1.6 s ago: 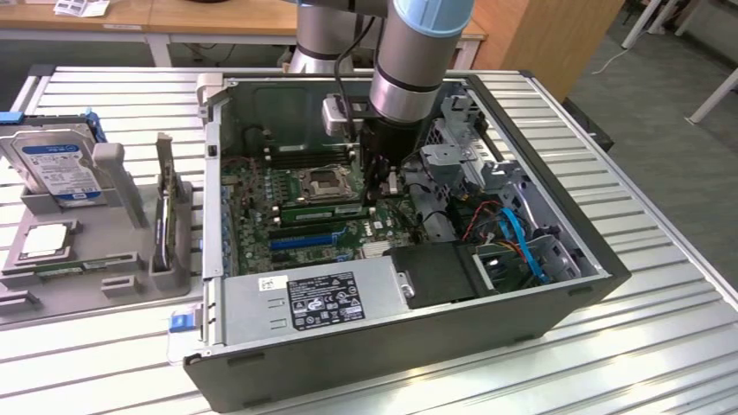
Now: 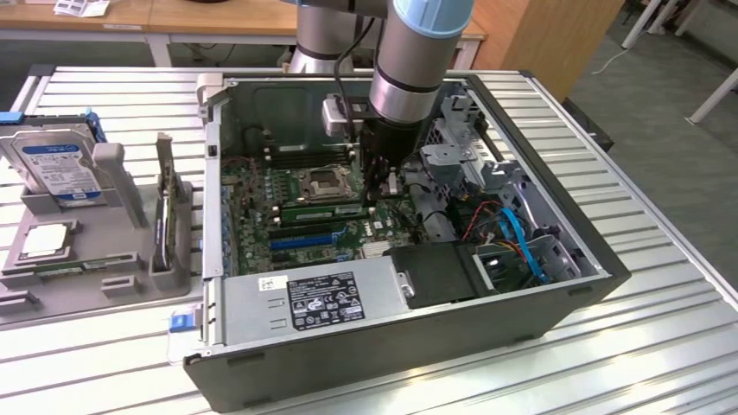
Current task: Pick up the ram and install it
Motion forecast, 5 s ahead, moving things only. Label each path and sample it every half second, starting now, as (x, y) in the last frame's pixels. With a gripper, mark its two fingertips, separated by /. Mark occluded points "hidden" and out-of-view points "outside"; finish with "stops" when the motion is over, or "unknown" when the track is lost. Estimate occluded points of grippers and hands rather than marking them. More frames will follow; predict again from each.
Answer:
black robot gripper: (370, 207)/(369, 203) (370, 207)/(369, 203) (370, 207)/(369, 203) (370, 207)/(369, 203) (370, 207)/(369, 203) (370, 204)/(369, 199) (370, 198)/(369, 194) (369, 197)/(368, 193) (368, 197)/(367, 192) (366, 196)/(365, 192) (360, 197)/(359, 192)

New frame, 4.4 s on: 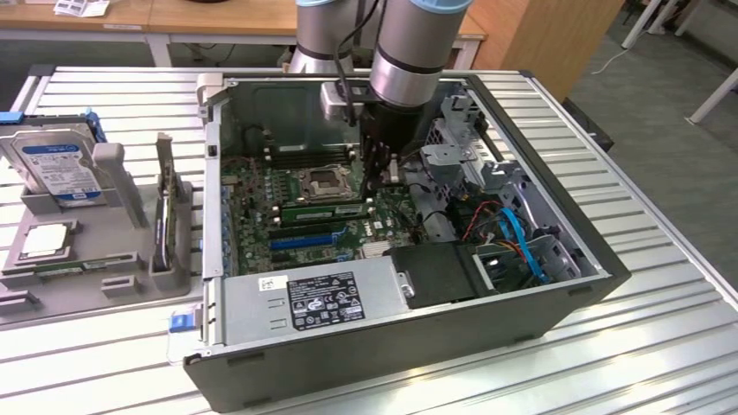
black robot gripper: (368, 196)/(367, 191) (361, 197)/(360, 192) (354, 197)/(354, 193) (347, 198)/(347, 194) (341, 198)/(341, 194) (336, 199)/(336, 195) (329, 200)/(329, 195) (323, 201)/(323, 196) (318, 201)/(318, 196) (312, 201)/(312, 197) (309, 202)/(309, 197)

